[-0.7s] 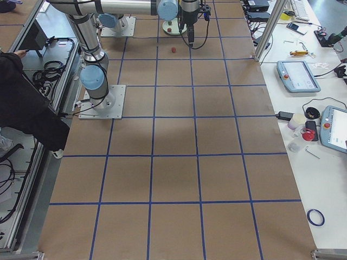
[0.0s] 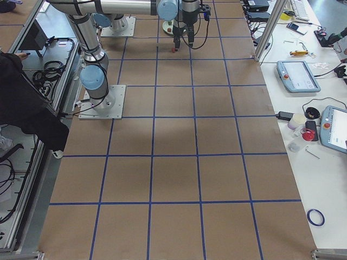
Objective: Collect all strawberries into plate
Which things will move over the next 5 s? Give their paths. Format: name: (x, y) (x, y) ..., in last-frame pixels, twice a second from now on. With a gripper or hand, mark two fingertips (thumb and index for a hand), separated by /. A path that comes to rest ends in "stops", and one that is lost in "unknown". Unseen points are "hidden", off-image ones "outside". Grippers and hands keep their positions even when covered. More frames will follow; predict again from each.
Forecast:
red strawberry: (173, 50) (174, 50) (174, 50) (176, 44) (179, 36) hidden hidden (179, 23) stops
human hand: (27, 56)/(30, 54) (25, 55)/(28, 52) (24, 54)/(26, 51) (21, 54)/(24, 50) (18, 55)/(21, 51) outside outside outside outside outside outside
robot's left gripper: (175, 43)/(176, 51) (174, 47)/(175, 55) (174, 48)/(174, 54) (176, 45)/(176, 49) (179, 30)/(179, 34) (175, 23)/(174, 26) (176, 19)/(175, 25) (187, 2)/(186, 10) outside outside outside/(190, 4)

